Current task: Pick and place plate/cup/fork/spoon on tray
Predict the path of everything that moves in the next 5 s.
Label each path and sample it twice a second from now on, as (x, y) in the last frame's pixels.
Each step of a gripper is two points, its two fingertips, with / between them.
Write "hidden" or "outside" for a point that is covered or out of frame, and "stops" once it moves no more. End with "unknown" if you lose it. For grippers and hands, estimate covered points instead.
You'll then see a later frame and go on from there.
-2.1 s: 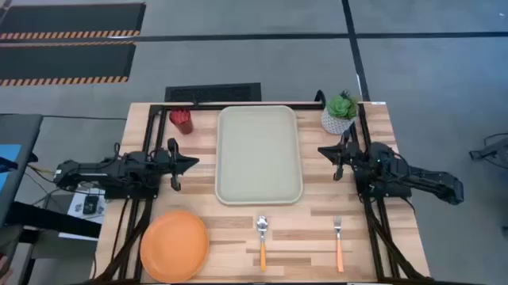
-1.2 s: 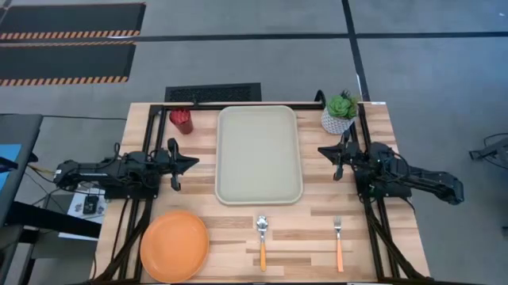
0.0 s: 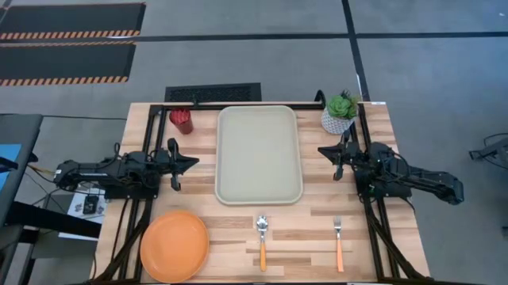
beige tray: (259, 154) (259, 154) (259, 154) (259, 154) (259, 154) (257, 155) (256, 156) (255, 155) (259, 152) (268, 150) (272, 157)
robot's right gripper: (317, 150)/(318, 148) (320, 141)/(321, 140) (311, 147)/(311, 147) (303, 157)/(304, 156) (295, 152)/(302, 151) (291, 151)/(297, 150) (290, 149)/(293, 148) (291, 145)/(294, 145) (290, 131)/(293, 129) (291, 113)/(293, 111) (282, 116)/(282, 113)

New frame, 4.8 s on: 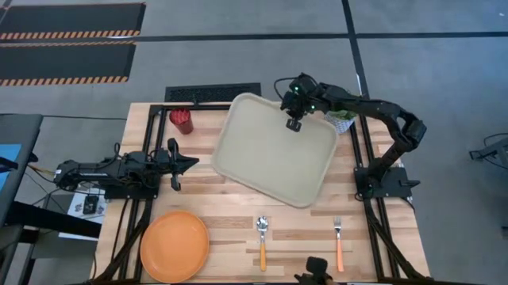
beige tray: (275, 150) (268, 166) (265, 171) (264, 174) (264, 177) stops
robot's right gripper: (288, 113)/(288, 110) (272, 124)/(272, 121) (265, 130)/(264, 127) (264, 134)/(263, 131) (263, 136)/(263, 134) (265, 138)/(264, 135) (264, 137)/(264, 134) (265, 138)/(264, 136) (263, 138)/(263, 135) (263, 143)/(263, 140) (264, 142)/(263, 135)

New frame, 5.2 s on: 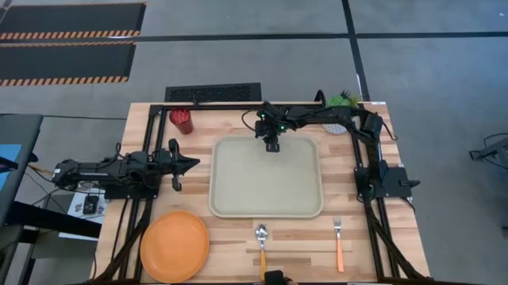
fork with orange handle: (339, 244) (339, 244) (339, 244) (339, 244) (339, 244) (339, 244) (339, 244) (339, 244) (339, 244) (338, 244) (330, 237)
robot's left gripper: (200, 161)/(200, 161) (200, 161)/(200, 161) (200, 161)/(200, 161) (199, 160)/(199, 160) (209, 173)/(209, 173) (213, 181)/(213, 181) (221, 185)/(221, 185) (232, 184)/(232, 184) stops
robot's right gripper: (262, 141)/(262, 132) (264, 139)/(264, 138) (267, 153)/(267, 152) (276, 156)/(276, 156) (278, 158)/(278, 158) (276, 168)/(276, 168) (279, 187)/(279, 186) (304, 216)/(306, 214) (333, 241)/(342, 239) (337, 238)/(341, 237) (330, 235)/(331, 235)

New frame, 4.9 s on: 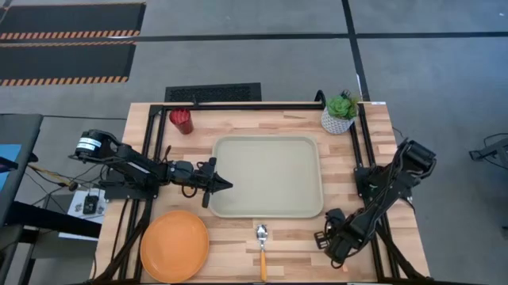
fork with orange handle: (337, 245) (301, 207) (259, 177) (252, 177) (252, 177) (249, 177) (244, 177) stops
robot's left gripper: (233, 185)/(233, 185) (233, 183)/(233, 183) (233, 182)/(233, 182) (232, 181)/(232, 181) (232, 180)/(232, 180) (232, 180)/(232, 180) (233, 181)/(233, 181) (236, 174)/(238, 178) (240, 174)/(244, 177) (242, 174)/(247, 176) (237, 172)/(242, 175)
robot's right gripper: (333, 236)/(334, 236) (298, 200)/(299, 200) (255, 173)/(256, 173) (248, 171)/(249, 171) (249, 167)/(253, 165) (257, 186)/(258, 186) (245, 187)/(245, 187) (266, 165)/(266, 165) (283, 155)/(283, 155) (288, 155)/(288, 155) (287, 156)/(288, 155)

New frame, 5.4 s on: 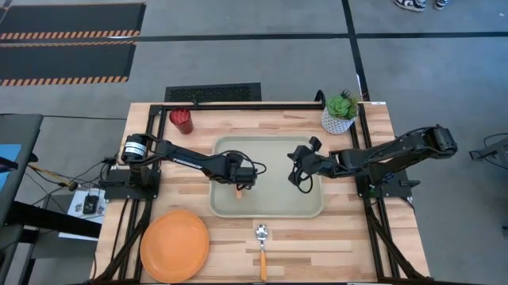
fork with orange handle: (240, 176) (238, 176) (234, 176) (229, 174) (225, 173) (222, 174) stops
robot's left gripper: (233, 172)/(238, 174) (233, 173)/(238, 175) (232, 173)/(234, 174) (228, 172)/(229, 172) (225, 171)/(227, 171) (221, 173)/(222, 173) (221, 172)/(223, 172) (220, 171)/(226, 172) (221, 165)/(225, 167) (211, 161)/(211, 161) (193, 140)/(194, 141)

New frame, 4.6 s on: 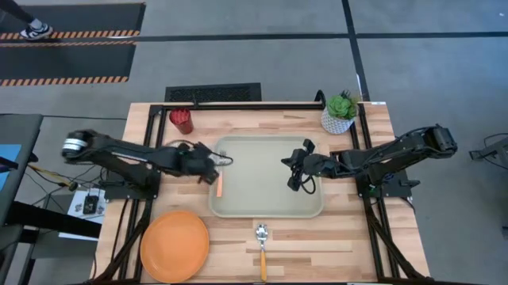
red cup: (182, 121) (182, 121) (182, 121) (185, 121) (199, 123) (225, 134) (241, 146) stops
robot's left gripper: (208, 161)/(208, 161) (188, 136)/(190, 138) (179, 119)/(185, 126) (183, 123)/(186, 129) (193, 129)/(193, 129) (228, 142)/(228, 142) (243, 151)/(243, 152) (240, 153)/(240, 153) (240, 153)/(241, 155) (245, 146)/(245, 151) (250, 138)/(250, 139)

